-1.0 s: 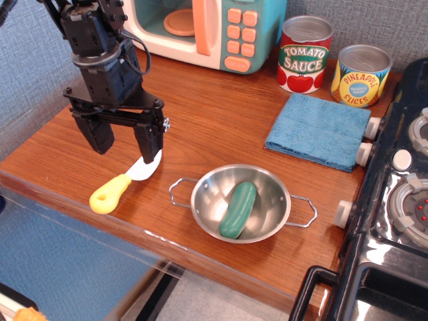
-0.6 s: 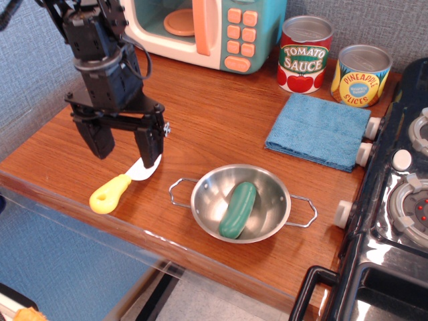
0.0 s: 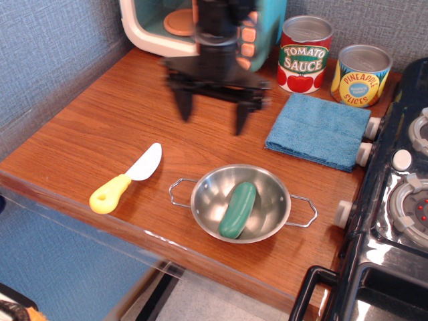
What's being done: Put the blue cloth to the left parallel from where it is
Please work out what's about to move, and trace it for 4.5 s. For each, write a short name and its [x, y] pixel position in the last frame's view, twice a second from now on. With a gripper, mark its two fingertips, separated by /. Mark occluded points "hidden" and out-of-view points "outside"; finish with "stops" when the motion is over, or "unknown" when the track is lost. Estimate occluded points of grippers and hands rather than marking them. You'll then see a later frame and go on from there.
blue cloth: [318, 131] [318, 131] [318, 131] [318, 131] [302, 128] [256, 118] [187, 101] [160, 95] [143, 98] [137, 101]
black robot gripper: [186, 120]/[238, 134] [277, 122]/[327, 133] [293, 119]/[340, 128] [290, 126]/[334, 134] [275, 121]/[318, 130] [230, 109]/[272, 119] [163, 94]/[201, 102] [138, 91]/[174, 96] [120, 94]/[157, 98] [105, 64]/[146, 68]

